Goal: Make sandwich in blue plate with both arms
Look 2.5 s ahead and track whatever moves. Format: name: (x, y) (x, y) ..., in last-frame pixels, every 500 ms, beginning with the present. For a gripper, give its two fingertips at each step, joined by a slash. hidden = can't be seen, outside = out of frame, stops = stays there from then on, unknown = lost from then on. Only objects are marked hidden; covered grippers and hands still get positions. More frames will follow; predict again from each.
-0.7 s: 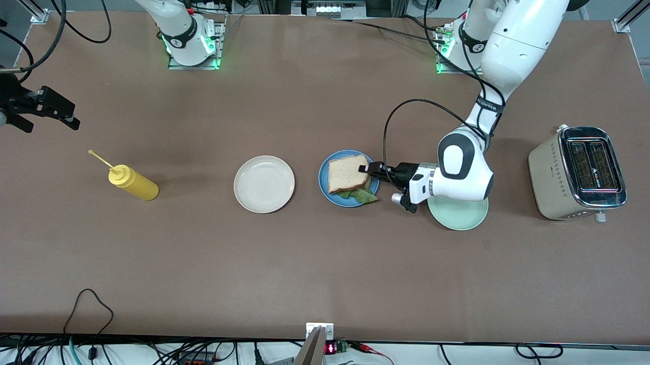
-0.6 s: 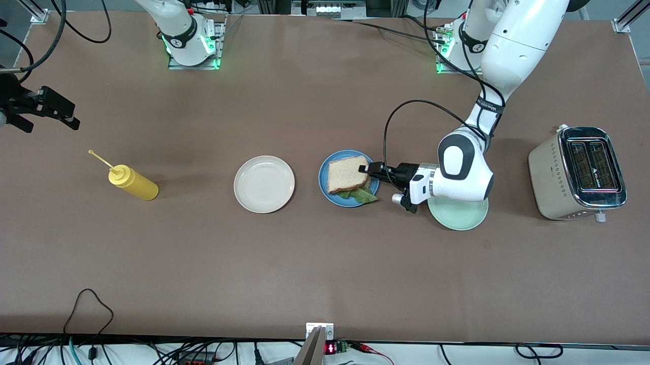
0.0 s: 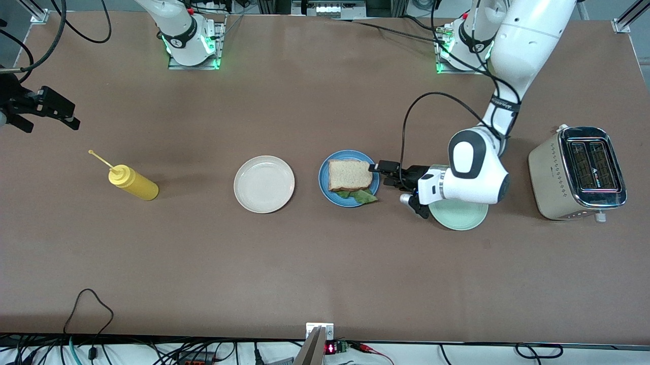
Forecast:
robot's left gripper: (370, 168)/(384, 181) (392, 165)/(411, 181) (425, 157)/(450, 173) (469, 146)/(501, 161) (532, 136)/(574, 146) (534, 125)/(577, 130)

